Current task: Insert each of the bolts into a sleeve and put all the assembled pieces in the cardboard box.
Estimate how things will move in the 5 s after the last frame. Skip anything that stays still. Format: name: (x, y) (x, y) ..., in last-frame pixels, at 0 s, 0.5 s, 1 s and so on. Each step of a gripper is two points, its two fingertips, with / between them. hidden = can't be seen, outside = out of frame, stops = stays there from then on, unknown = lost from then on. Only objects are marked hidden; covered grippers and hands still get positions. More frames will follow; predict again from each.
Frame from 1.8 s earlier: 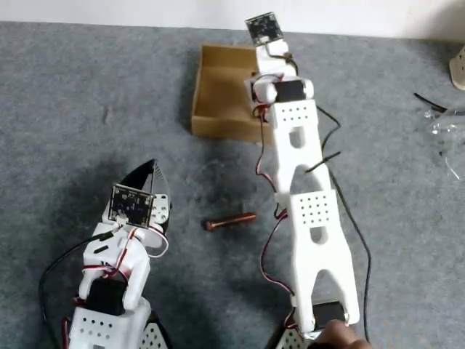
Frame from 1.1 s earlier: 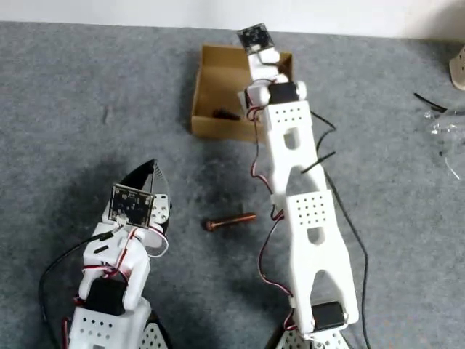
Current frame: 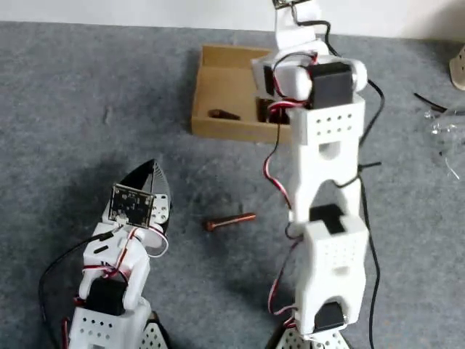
left gripper: (153, 160)/(156, 161) (132, 158)/(136, 159) (109, 172)/(112, 172) (85, 190)/(89, 189) (61, 208)/(65, 207) stops
right gripper: (276, 70)/(294, 68) (208, 136)/(225, 128) (182, 162)/(199, 151) (167, 176)/(184, 166) (151, 191)/(169, 181) (151, 196)/(168, 188) (153, 200)/(171, 193) (153, 199)/(171, 194) (155, 197)/(169, 194) (156, 196)/(168, 193) (160, 192)/(171, 189)

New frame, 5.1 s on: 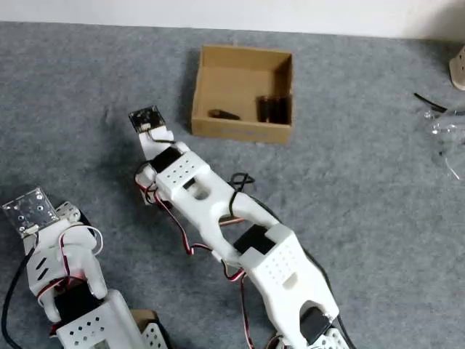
left gripper: (61, 208)/(65, 207) (61, 208)/(65, 207) (61, 208)/(65, 207) (62, 207)/(66, 206) (62, 207)/(66, 206) (62, 207)/(66, 206) (65, 207)/(68, 205) (68, 205)/(71, 204) stops
right gripper: (161, 191)/(172, 188) (163, 183)/(175, 180) (195, 153)/(207, 150) (240, 136)/(253, 133) (293, 155)/(306, 153) (325, 191)/(338, 191) (328, 201)/(340, 201) (321, 198)/(333, 198) (315, 194)/(327, 194) stops

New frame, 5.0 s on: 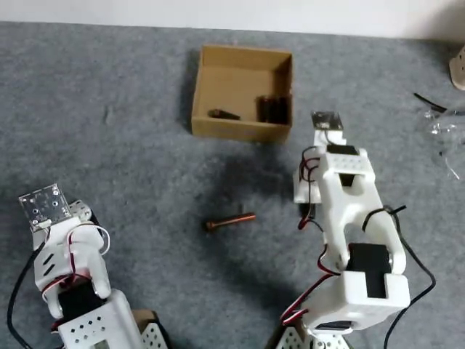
left gripper: (71, 204)/(75, 203) (71, 204)/(75, 203) (71, 204)/(75, 203) (71, 204)/(75, 203) (71, 204)/(75, 203) (86, 194)/(90, 193) (101, 183)/(104, 183) (116, 173)/(119, 174) (171, 198)/(175, 199) (216, 217)/(222, 220) (218, 212)/(230, 221)
right gripper: (314, 197)/(325, 197) (306, 200)/(317, 200) (301, 204)/(312, 203) (310, 203)/(321, 202) (307, 207)/(318, 206) (307, 206)/(320, 205) (308, 205)/(321, 204) (308, 204)/(323, 203) stops

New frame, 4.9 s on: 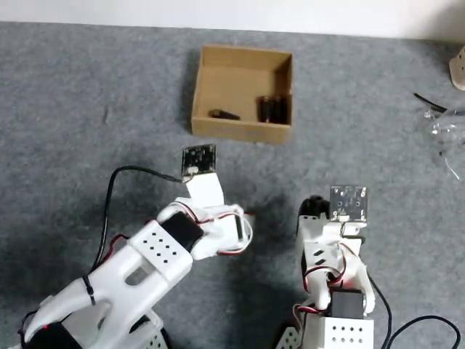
copper bolt: (230, 221) hidden (230, 221) hidden hidden hidden hidden (224, 201) (221, 201) (217, 202) (205, 188)
left gripper: (219, 214)/(231, 222) (212, 205)/(227, 220) (209, 207)/(221, 222) (214, 213)/(225, 229) (214, 213)/(222, 227) (209, 204)/(217, 215) (208, 201)/(215, 212) (206, 198)/(212, 209) (204, 196)/(209, 206) (201, 195)/(204, 205) (190, 178)/(194, 185)

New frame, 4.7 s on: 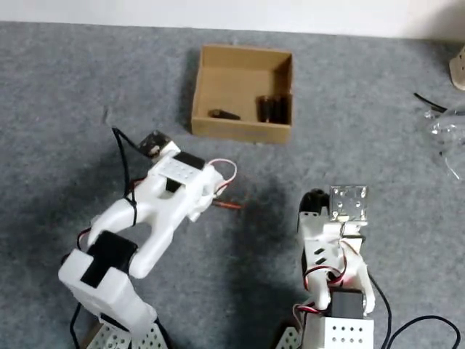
copper bolt: (216, 202) (198, 179) (180, 155) (162, 154) (145, 170) (127, 185) (143, 166) (157, 159) (171, 159) (186, 170) (200, 180)
black sleeve: (317, 201) (316, 201) (315, 201) (315, 201) (315, 201) (315, 201) (315, 201) (288, 206) (243, 214) (238, 213) (234, 213)
left gripper: (200, 195)/(202, 204) (184, 168)/(188, 173) (168, 140)/(174, 141) (153, 141)/(161, 140) (139, 160)/(148, 160) (126, 179)/(135, 180) (137, 158)/(146, 156) (148, 150)/(157, 146) (160, 150)/(169, 144) (174, 158)/(184, 153) (189, 167)/(200, 163)
right gripper: (309, 194)/(323, 193) (308, 194)/(323, 193) (308, 194)/(322, 193) (307, 194)/(322, 193) (307, 194)/(322, 193) (307, 194)/(322, 193) (307, 194)/(322, 193) (279, 200)/(293, 197) (232, 209)/(245, 202) (228, 208)/(241, 201) (223, 208)/(236, 199)

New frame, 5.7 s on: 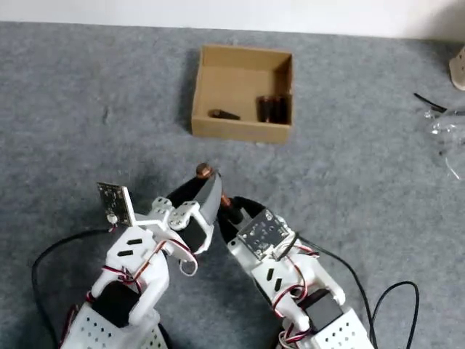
copper bolt: (217, 188) (219, 192) (224, 204) (229, 212) (233, 214) (233, 213) (243, 202) (261, 186) (274, 184) (271, 155) (264, 109)
black sleeve: (232, 212) (232, 212) (232, 214) (233, 214) (233, 214) (234, 213) (243, 202) (261, 187) (274, 185) (271, 156) (264, 110)
left gripper: (206, 175)/(217, 172) (209, 178)/(219, 175) (215, 190)/(226, 188) (217, 196)/(236, 197) (214, 195)/(252, 202) (172, 176)/(208, 166) (159, 170)/(178, 161) (159, 171)/(162, 171) (161, 173)/(164, 174) (160, 171)/(163, 171) (159, 168)/(163, 169)
right gripper: (221, 207)/(235, 198) (221, 207)/(235, 198) (221, 208)/(236, 199) (221, 208)/(236, 199) (220, 207)/(235, 197) (221, 207)/(235, 196) (230, 195)/(246, 187) (250, 179)/(266, 173) (262, 175)/(279, 170) (258, 149)/(273, 143) (253, 106)/(267, 100)

